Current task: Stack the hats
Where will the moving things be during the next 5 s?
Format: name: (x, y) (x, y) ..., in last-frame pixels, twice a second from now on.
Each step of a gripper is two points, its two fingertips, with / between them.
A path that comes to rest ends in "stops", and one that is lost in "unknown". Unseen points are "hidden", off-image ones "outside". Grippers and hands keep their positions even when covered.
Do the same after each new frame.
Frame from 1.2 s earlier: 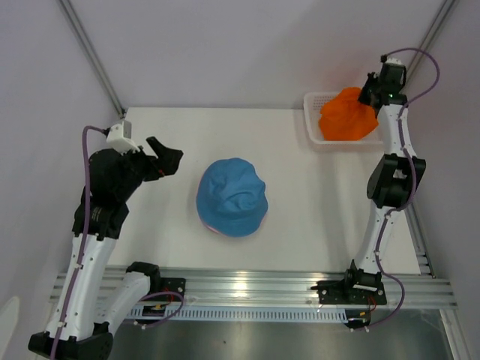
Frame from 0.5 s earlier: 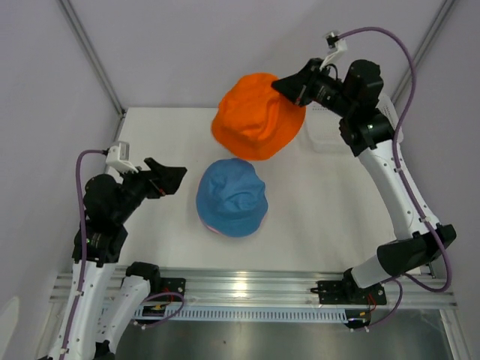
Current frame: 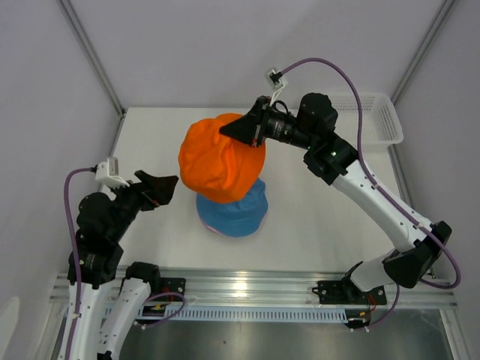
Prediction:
orange bucket hat: (222, 158) (239, 173) (238, 181) (237, 187) (236, 191) stops
robot's left gripper: (154, 181)/(176, 176) (156, 184)/(177, 179) (164, 184)/(184, 179) (171, 186)/(189, 181) (178, 188)/(195, 183) (180, 196)/(194, 189) (182, 196)/(194, 189) (189, 203)/(197, 193) (191, 199)/(197, 191) (196, 199)/(200, 192) (202, 197)/(203, 196)
robot's right gripper: (221, 128)/(221, 128) (239, 149)/(239, 149) (247, 160)/(247, 160) (247, 156)/(251, 155) (285, 155)/(303, 156) (276, 178)/(287, 186) (271, 181)/(271, 181) (273, 186)/(273, 186) (270, 195)/(270, 195) stops

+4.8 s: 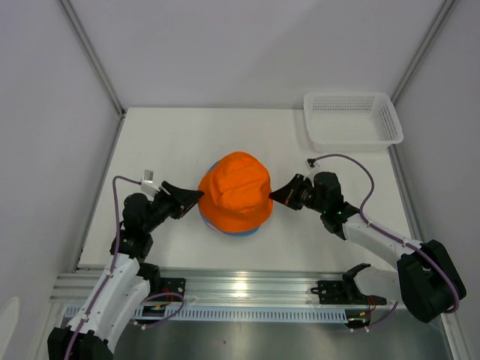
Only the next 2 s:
robot's left gripper: (199, 197)/(202, 192) (200, 197)/(200, 197) (200, 199)/(200, 199) (184, 192)/(196, 185) (135, 166)/(163, 164)
robot's right gripper: (269, 195)/(269, 195) (270, 196)/(270, 196) (269, 198)/(269, 198) (261, 187)/(280, 192) (313, 125)/(340, 129)

